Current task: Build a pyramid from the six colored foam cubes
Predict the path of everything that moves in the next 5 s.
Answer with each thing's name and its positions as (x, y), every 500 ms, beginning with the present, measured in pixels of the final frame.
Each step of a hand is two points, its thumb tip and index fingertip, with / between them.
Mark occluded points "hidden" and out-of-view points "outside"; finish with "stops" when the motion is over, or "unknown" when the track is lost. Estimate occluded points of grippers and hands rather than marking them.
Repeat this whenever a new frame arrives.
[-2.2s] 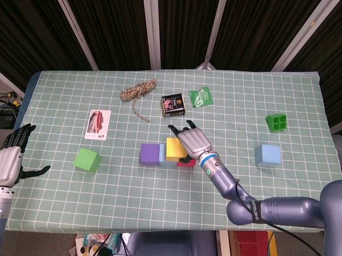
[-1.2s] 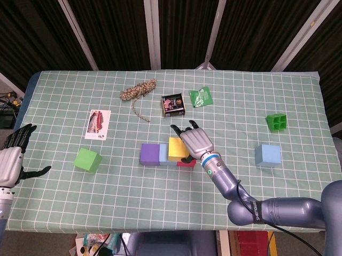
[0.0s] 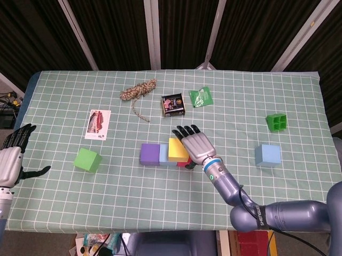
green foam cube: (88, 161) (88, 161) (88, 161) (88, 161) (88, 161) (88, 161) (88, 161) (90, 159) (98, 151) (117, 146) (139, 144)
left robot hand: (50, 167)/(36, 126) (51, 168)/(38, 127) (57, 168)/(49, 127) (67, 167)/(70, 130) (76, 168)/(88, 134) (81, 171)/(95, 138) (84, 173)/(99, 141) (88, 168)/(99, 138) (96, 160)/(106, 128) (116, 155)/(126, 122) (138, 153)/(150, 120)
right robot hand: (185, 166)/(172, 131) (208, 169)/(200, 131) (232, 173)/(229, 134) (238, 175)/(239, 136) (237, 174)/(239, 134) (235, 174)/(238, 134) (235, 174)/(238, 134) (234, 174)/(238, 133) (233, 174)/(237, 133) (234, 173)/(238, 131) (235, 170)/(241, 128)

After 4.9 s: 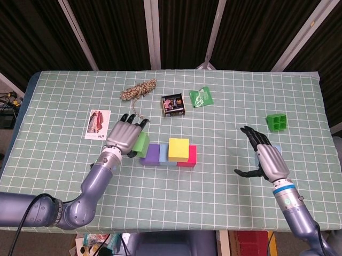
green foam cube: (137, 144) (145, 146) (148, 147) (150, 147) (153, 147) (156, 149) stops
left robot hand: (136, 153)/(148, 120) (147, 155)/(158, 122) (149, 156)/(160, 123) (151, 156)/(162, 123) (154, 157)/(164, 123) (158, 158)/(168, 125) stops

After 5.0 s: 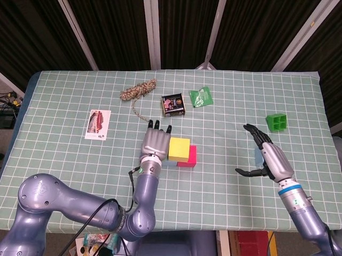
left robot hand: (160, 159)/(170, 126) (158, 159)/(168, 125) (157, 159)/(166, 124) (159, 159)/(167, 125) (160, 159)/(169, 126) (161, 159)/(170, 126) (161, 159)/(170, 126) (161, 160)/(171, 127) (160, 162)/(171, 126) (154, 161)/(165, 122) (133, 158)/(139, 115)

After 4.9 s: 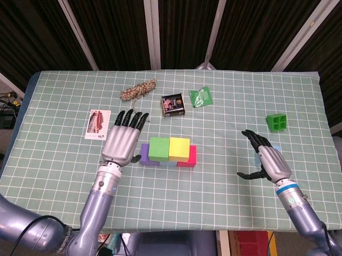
light blue foam cube: (268, 156) (268, 156) (268, 156) (268, 156) (268, 156) (268, 156) (269, 155) (271, 152) (269, 154) (258, 171) (252, 179)
left robot hand: (140, 156)/(148, 114) (105, 165)/(103, 122) (84, 168)/(78, 126) (84, 168)/(78, 126) (85, 168)/(78, 126) (85, 169)/(79, 127) (86, 169)/(80, 127) (87, 170)/(80, 127) (86, 172)/(81, 130) (87, 174)/(82, 132) (87, 177)/(83, 134)
right robot hand: (237, 173)/(242, 132) (244, 171)/(248, 132) (253, 170)/(255, 133) (268, 167)/(272, 133) (265, 167)/(270, 133) (262, 165)/(267, 132) (263, 162)/(269, 131) (264, 159)/(271, 128) (263, 164)/(267, 128) (253, 181)/(256, 146) (248, 189)/(251, 154)

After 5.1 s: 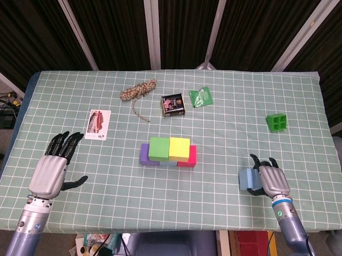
light blue foam cube: (252, 179) (250, 178) (250, 178) (250, 178) (250, 178) (249, 171) (252, 149) (224, 137) (194, 139) (181, 139) (178, 140)
left robot hand: (87, 177)/(83, 134) (88, 179)/(85, 137) (89, 181)/(87, 138) (89, 180)/(86, 137) (88, 179)/(85, 137) (88, 178)/(84, 136) (85, 176)/(81, 133) (82, 176)/(76, 132) (78, 173)/(71, 129) (75, 171)/(68, 126) (74, 171)/(66, 126)
right robot hand: (247, 189)/(251, 155) (250, 191)/(251, 158) (253, 191)/(254, 158) (251, 191)/(252, 158) (249, 189)/(251, 155) (249, 182)/(252, 147) (252, 161)/(257, 123) (224, 150)/(224, 108) (195, 151)/(190, 110) (182, 150)/(178, 111) (177, 151)/(178, 111)

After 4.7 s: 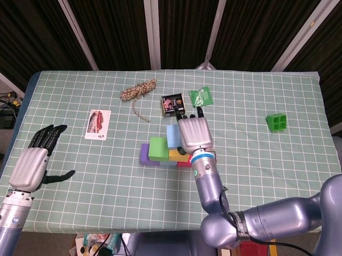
light blue foam cube: (178, 137) (177, 141) (173, 143) (170, 145) (169, 144) (170, 143) (172, 142) (174, 142) stops
right robot hand: (178, 148)/(176, 109) (176, 152)/(179, 113) (171, 154)/(176, 115) (168, 155)/(172, 116) (167, 154)/(171, 116) (168, 152)/(171, 115) (170, 152)/(173, 114) (171, 152)/(175, 114) stops

